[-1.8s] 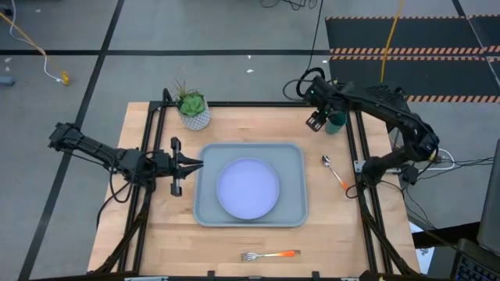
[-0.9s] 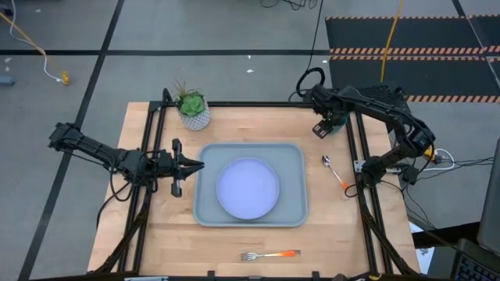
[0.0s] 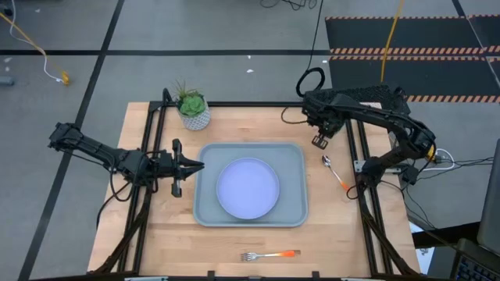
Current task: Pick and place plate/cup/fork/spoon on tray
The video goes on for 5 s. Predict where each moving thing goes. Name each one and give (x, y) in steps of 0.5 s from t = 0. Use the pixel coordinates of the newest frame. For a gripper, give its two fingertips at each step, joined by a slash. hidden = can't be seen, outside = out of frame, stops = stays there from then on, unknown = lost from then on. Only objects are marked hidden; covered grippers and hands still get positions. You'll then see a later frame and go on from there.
robot's right gripper: (328, 132)/(328, 132) (303, 157)/(303, 157) (292, 162)/(292, 162) (288, 162)/(288, 162) (286, 159)/(286, 159) (284, 158)/(284, 158) (286, 160)/(286, 160) (285, 155)/(286, 154) (289, 160)/(289, 158) stops

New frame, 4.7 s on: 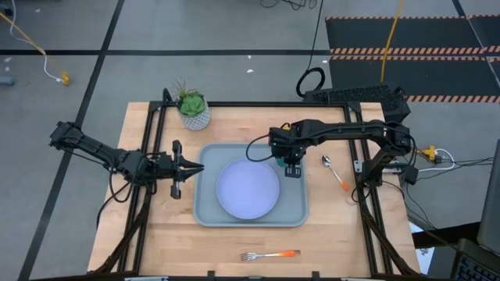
robot's right gripper: (288, 161)/(288, 161) (290, 162)/(290, 162) (290, 164)/(290, 163) (290, 164)/(290, 164) (289, 165)/(288, 160) (291, 162)/(290, 155) (306, 155)/(307, 149) (289, 185)/(290, 179) (273, 199)/(271, 193) (267, 197)/(267, 197) (273, 197)/(273, 197)

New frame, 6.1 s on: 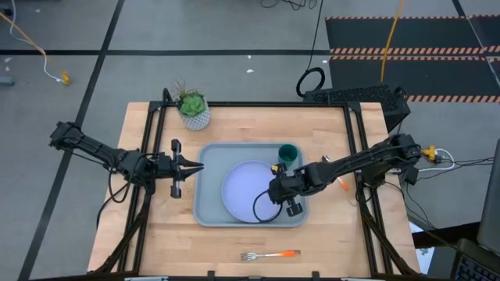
orange-handled spoon: (334, 172) (334, 172) (334, 172) (334, 172) (334, 172) (334, 172) (334, 172) (329, 166) (295, 172) (256, 165) (231, 168)
robot's left gripper: (204, 165)/(204, 168) (204, 165)/(204, 168) (204, 165)/(204, 168) (203, 165)/(204, 168) (203, 165)/(204, 167) (203, 165)/(204, 168) (203, 164)/(203, 167) (203, 164)/(203, 166) (203, 161)/(203, 164) (206, 155)/(207, 167) (214, 156)/(215, 170)
robot's right gripper: (274, 192)/(274, 192) (280, 189)/(280, 189) (319, 185)/(319, 185) (331, 172)/(331, 172) (329, 170)/(332, 168) (329, 173)/(334, 169) (332, 171)/(332, 170) (329, 164)/(329, 164) (292, 171)/(292, 171) (256, 163)/(256, 163) (230, 168)/(230, 168)

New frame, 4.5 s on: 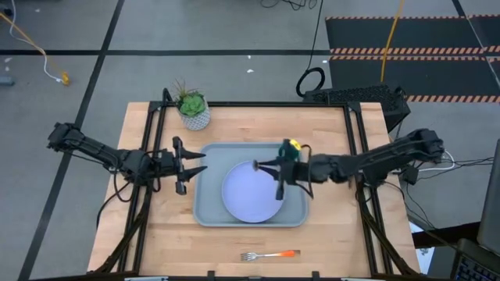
orange-handled spoon: (256, 165) (231, 168) (222, 171) (215, 173) (215, 169) (216, 165) (209, 157) (200, 148) (203, 162) hidden hidden
robot's left gripper: (206, 155)/(207, 167) (214, 156)/(215, 170) (218, 159)/(219, 174) (220, 160)/(221, 174) (223, 163)/(223, 170) (222, 168)/(222, 168) (219, 162)/(219, 162) (205, 154)/(205, 154) (202, 175)/(202, 175) (203, 184)/(203, 184) (202, 187)/(203, 187)
robot's right gripper: (256, 163)/(256, 163) (230, 168)/(230, 168) (217, 169)/(217, 169) (215, 172)/(215, 172) (214, 170)/(214, 170) (214, 169)/(214, 169) (220, 176)/(220, 172) (246, 183)/(246, 174) (268, 190)/(268, 182) (269, 193)/(269, 186) (270, 200)/(270, 193)

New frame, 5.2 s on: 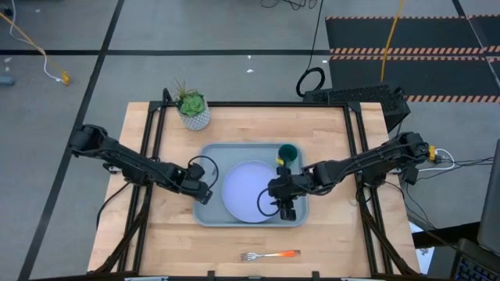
robot's left gripper: (200, 187)/(201, 187) (204, 188)/(204, 188) (201, 183)/(206, 188) (206, 179)/(210, 184) (223, 172)/(225, 180) (245, 209)/(242, 218) (262, 237)/(260, 246) (264, 245)/(263, 254) (266, 255)/(264, 264) (264, 249)/(263, 257) (263, 251)/(262, 260)
robot's right gripper: (270, 202)/(270, 194) (268, 201)/(268, 193) (268, 201)/(267, 193) (267, 202)/(266, 194) (286, 213)/(285, 205) (305, 221)/(304, 212) (327, 207)/(329, 199) (330, 191)/(333, 184) (335, 194)/(339, 188) (333, 199)/(336, 192) (332, 200)/(335, 194)

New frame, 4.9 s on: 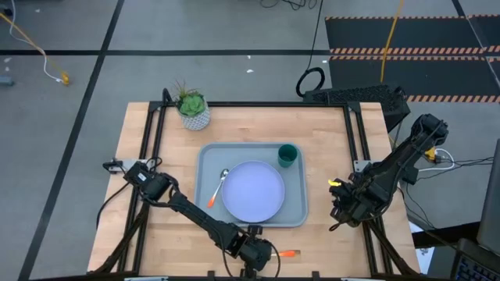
orange-handled fork: (269, 254) (268, 254) (267, 254) (248, 227) (229, 212) (211, 204) (203, 200) (199, 196) (200, 196) (208, 192) (208, 189)
robot's left gripper: (263, 252)/(261, 261) (263, 252)/(263, 253) (263, 249)/(263, 250) (248, 220)/(248, 221) (226, 200)/(226, 201) (208, 202)/(208, 202) (199, 202)/(198, 202) (196, 192)/(196, 192) (198, 193)/(198, 193) (207, 186)/(207, 186) (206, 183)/(206, 183)
robot's right gripper: (332, 199)/(336, 193) (331, 201)/(335, 195) (331, 201)/(334, 195) (331, 202)/(333, 195) (327, 198)/(329, 191) (322, 190)/(324, 183) (315, 194)/(318, 188) (322, 198)/(326, 193) (311, 186)/(316, 181) (302, 179)/(306, 173) (302, 179)/(305, 172)

